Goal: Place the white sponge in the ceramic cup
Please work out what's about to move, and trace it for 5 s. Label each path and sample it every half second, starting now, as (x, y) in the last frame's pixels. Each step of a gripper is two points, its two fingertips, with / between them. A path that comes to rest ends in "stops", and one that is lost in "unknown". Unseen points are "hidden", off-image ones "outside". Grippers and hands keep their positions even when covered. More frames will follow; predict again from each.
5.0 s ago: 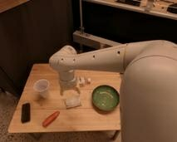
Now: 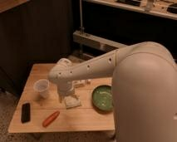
robot's right gripper: (60, 100)/(77, 97) (60, 101)/(77, 98) (60, 102)/(76, 98) (60, 103)/(76, 98) (61, 104)/(76, 98) (61, 105)/(76, 99) (59, 105)/(73, 96) (62, 104)/(73, 93) (61, 105)/(72, 94) (61, 107)/(71, 95) (61, 108)/(71, 96)

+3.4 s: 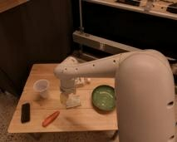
robot's right gripper: (62, 103)/(72, 92) (61, 105)/(72, 94) (61, 107)/(72, 95) (61, 108)/(71, 96) (62, 107)/(71, 95) (69, 106)/(74, 93) (70, 107)/(72, 92) (71, 106)/(74, 91) (70, 107)/(72, 92) (72, 105)/(70, 90) (75, 105)/(75, 90)

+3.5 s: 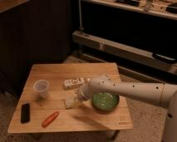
robot's right gripper: (71, 106)/(74, 91) (70, 107)/(72, 92) (72, 105)/(70, 90) (75, 105)/(75, 90) (77, 105)/(76, 91) (77, 107)/(76, 94) (75, 108)/(73, 94) (74, 105)/(72, 96) (73, 103)/(72, 97) (74, 106)/(71, 92) (75, 106)/(69, 90)

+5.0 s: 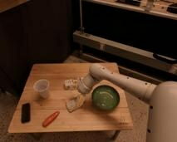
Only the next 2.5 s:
robot's right gripper: (75, 106)/(69, 90) (76, 110)/(67, 96) (78, 111)/(69, 97) (78, 111)/(69, 96) (78, 112)/(68, 98) (78, 112)/(68, 99)

